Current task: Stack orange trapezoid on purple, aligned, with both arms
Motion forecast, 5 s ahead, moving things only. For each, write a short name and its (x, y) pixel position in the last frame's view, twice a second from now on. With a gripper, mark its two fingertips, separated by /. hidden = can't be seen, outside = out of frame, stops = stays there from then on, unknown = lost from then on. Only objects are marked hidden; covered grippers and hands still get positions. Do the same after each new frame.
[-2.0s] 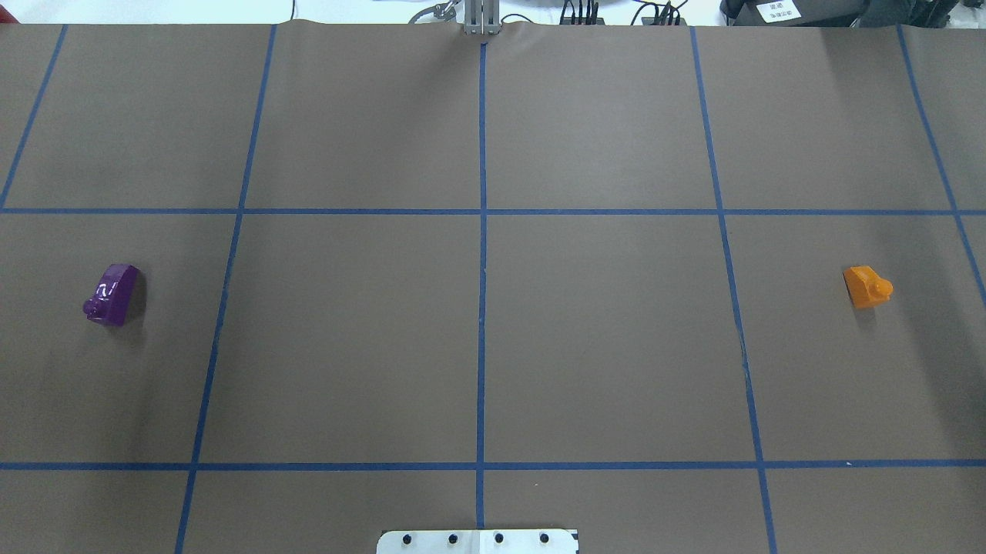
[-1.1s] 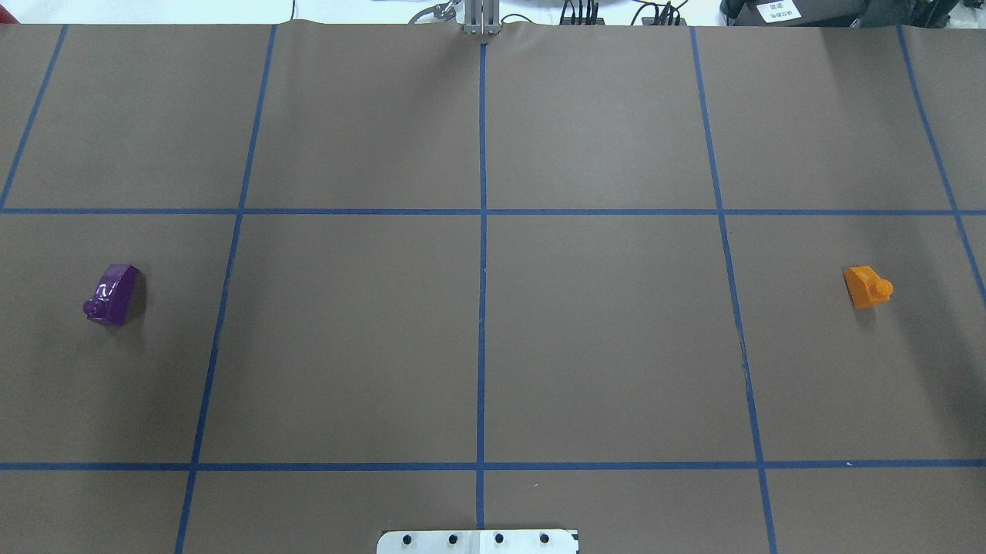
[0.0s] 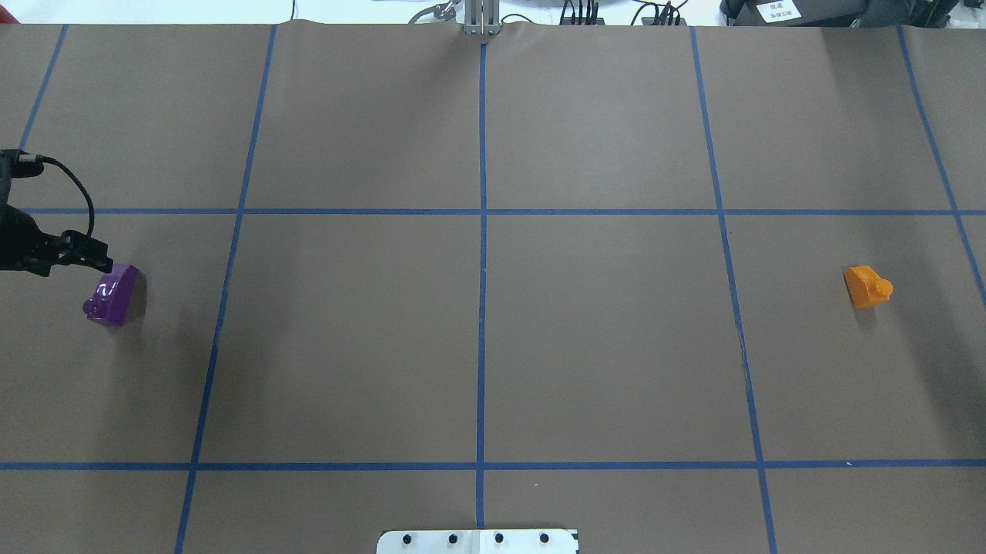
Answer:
purple trapezoid block: (111, 294) (111, 294) (111, 294) (116, 290) (155, 259) (251, 230) (397, 212) (463, 212) (476, 223) (482, 232) (482, 232)
robot's left gripper: (59, 275)/(116, 272) (81, 301)/(137, 301) (87, 313)/(138, 314) (108, 314)/(128, 315) (135, 285)/(154, 288) (253, 240)/(272, 247) (396, 224)/(414, 234) (457, 215)/(474, 225) (466, 229)/(482, 240) (466, 224)/(495, 244) (432, 153)/(482, 177)
robot's right gripper: outside outside outside outside outside outside outside outside outside outside (979, 181)/outside

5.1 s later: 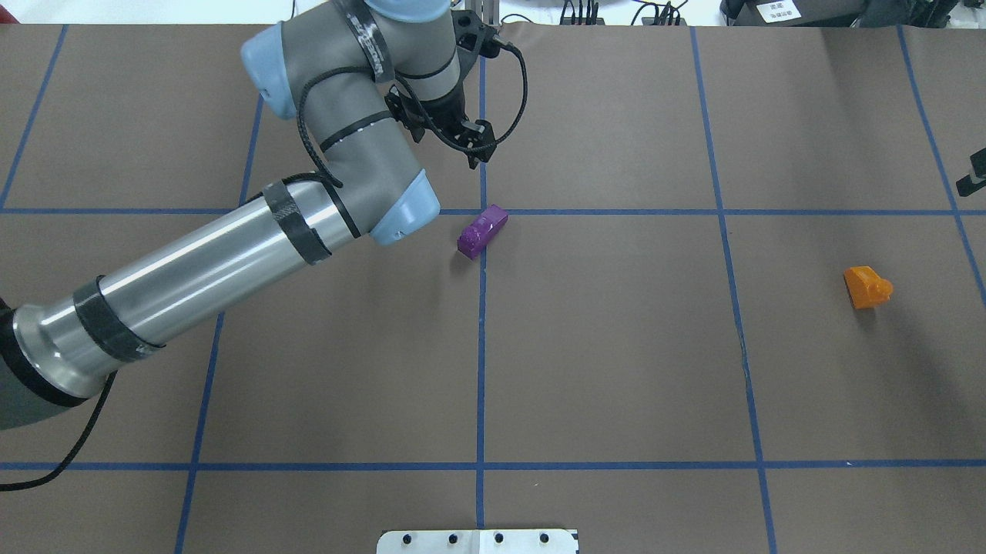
orange trapezoid block: (867, 286) (867, 286) (867, 286) (867, 286) (867, 286) (864, 286) (852, 271) (781, 194) (645, 166) (504, 181) (480, 206)
robot's left gripper: (427, 144)/(477, 168) (384, 114)/(438, 137) (377, 114)/(431, 137) (376, 114)/(431, 137) (373, 117)/(427, 140) (373, 117)/(427, 140) (368, 116)/(423, 139) (293, 109)/(346, 134) (113, 103)/(161, 133) outside outside
robot's right gripper: (970, 186)/outside (894, 245)/(954, 247) (860, 282)/(917, 275) (853, 285)/(908, 276) (847, 285)/(889, 278) (851, 292)/(886, 286) (849, 287)/(868, 285) (784, 199)/(805, 199) (596, 150)/(618, 156) (494, 184)/(513, 195) (472, 208)/(488, 221)

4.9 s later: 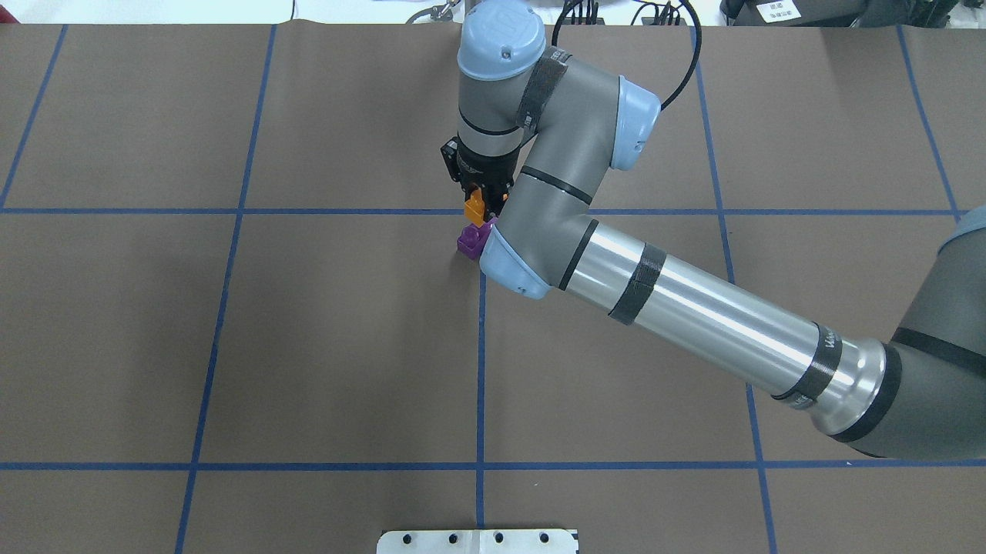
orange trapezoid block: (481, 203) (474, 219) (474, 221) (472, 222) (470, 226) stops
robot's right gripper: (474, 205)/(490, 218) (465, 219)/(481, 232) (468, 220)/(483, 234) (464, 220)/(480, 233) (462, 227)/(477, 239) (463, 230)/(478, 243) (463, 234)/(478, 247) (459, 235)/(475, 248) (439, 181)/(484, 219) (567, 153)/(628, 180) (842, 142)/(913, 150)

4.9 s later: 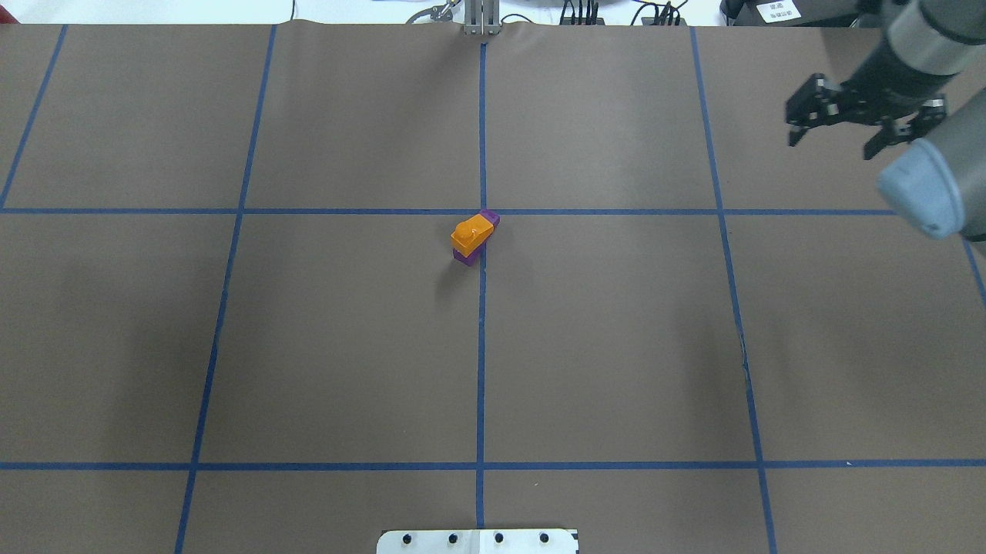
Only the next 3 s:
robot's right gripper: (796, 140)/(866, 151) outside outside outside stops

